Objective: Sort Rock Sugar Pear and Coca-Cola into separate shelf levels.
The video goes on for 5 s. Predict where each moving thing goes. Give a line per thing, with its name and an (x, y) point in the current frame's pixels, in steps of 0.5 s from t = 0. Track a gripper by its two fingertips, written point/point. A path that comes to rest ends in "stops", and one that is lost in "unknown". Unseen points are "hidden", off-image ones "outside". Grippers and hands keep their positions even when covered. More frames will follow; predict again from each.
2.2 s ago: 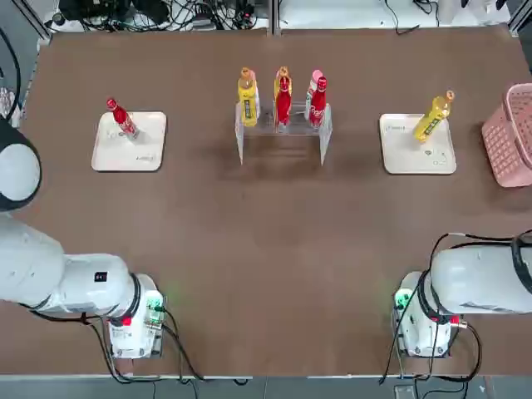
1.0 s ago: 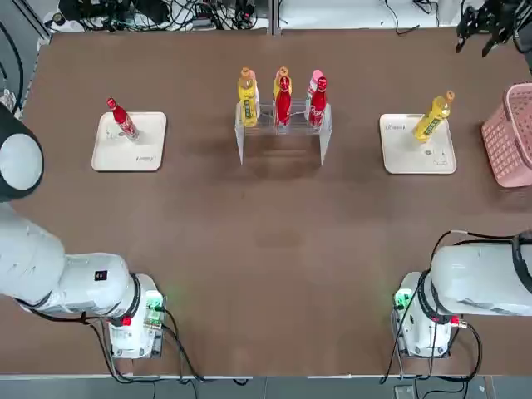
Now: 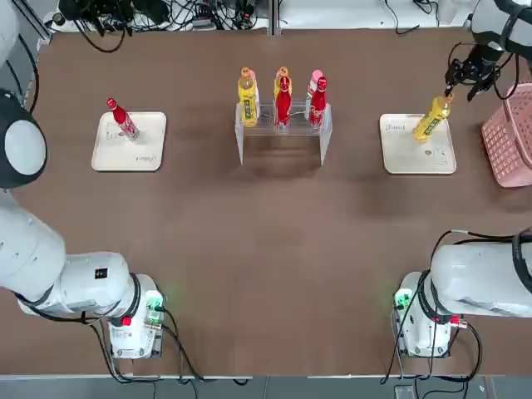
red Coca-Cola bottle: (123, 121) (123, 121) (123, 121) (123, 121) (123, 121) (123, 121) (123, 121) (123, 121) (126, 105) (157, 73) (194, 62)
yellow pear drink bottle: (432, 118) (432, 118) (432, 118) (432, 118) (432, 118) (432, 118) (432, 118) (430, 101) (423, 62) (384, 48) (353, 59)
left gripper: (102, 35)/(130, 35) (105, 58)/(131, 57) (109, 77)/(134, 76) (107, 89)/(132, 87) (103, 95)/(128, 94) (103, 102)/(125, 101) (106, 108)/(123, 107) (110, 109)/(120, 107) (112, 90)/(123, 88) (143, 55)/(154, 53) (182, 43)/(194, 42)
right gripper: (446, 96)/(469, 101) (442, 96)/(463, 101) (439, 98)/(461, 102) (438, 100)/(459, 104) (439, 101)/(456, 104) (440, 101)/(454, 104) (441, 101)/(452, 104) (439, 82)/(450, 85) (435, 36)/(446, 37) (393, 22)/(405, 23) (358, 32)/(371, 33)

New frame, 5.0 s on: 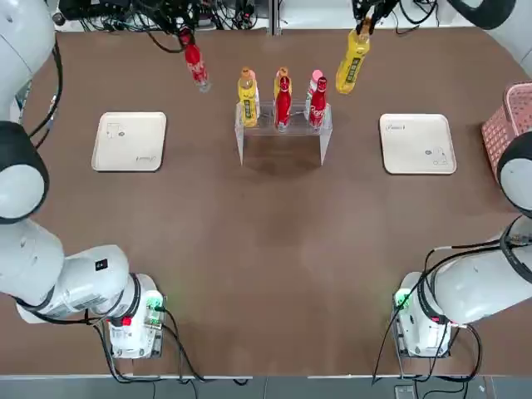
red Coca-Cola bottle: (194, 62) (226, 76) (239, 83) (246, 88) (251, 91) (252, 93) (253, 94) (253, 95) (252, 95) (252, 99) (252, 104)
yellow pear drink bottle: (353, 59) (338, 56) (330, 63) (324, 73) (319, 81) (317, 87) (315, 94) (313, 95) stops
left gripper: (182, 43)/(194, 42) (215, 57)/(227, 55) (228, 64)/(240, 62) (236, 69)/(248, 67) (242, 73)/(254, 72) (244, 76)/(256, 75) (246, 79)/(258, 78) (246, 80)/(258, 78) (245, 80)/(257, 79) (245, 84)/(257, 82) (244, 88)/(256, 86)
right gripper: (358, 32)/(371, 33) (342, 31)/(354, 33) (333, 38)/(346, 40) (327, 48)/(339, 49) (322, 56)/(334, 58) (320, 64)/(331, 66) (318, 72)/(329, 73) (323, 59)/(339, 64) (331, 42)/(353, 50) (357, 23)/(383, 31) (389, 10)/(416, 15)

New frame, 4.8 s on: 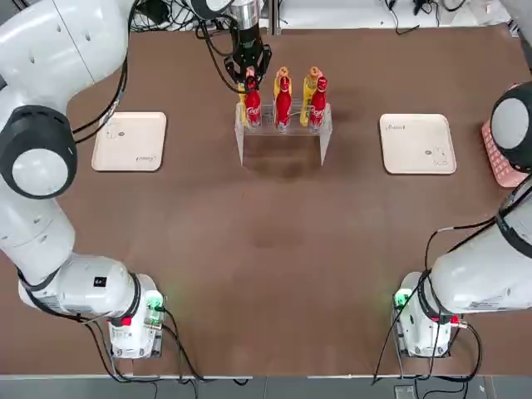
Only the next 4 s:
left gripper: (245, 88)/(258, 86) (242, 87)/(254, 86) (238, 88)/(257, 86) (224, 72)/(250, 69) (193, 42)/(225, 36) outside outside outside outside

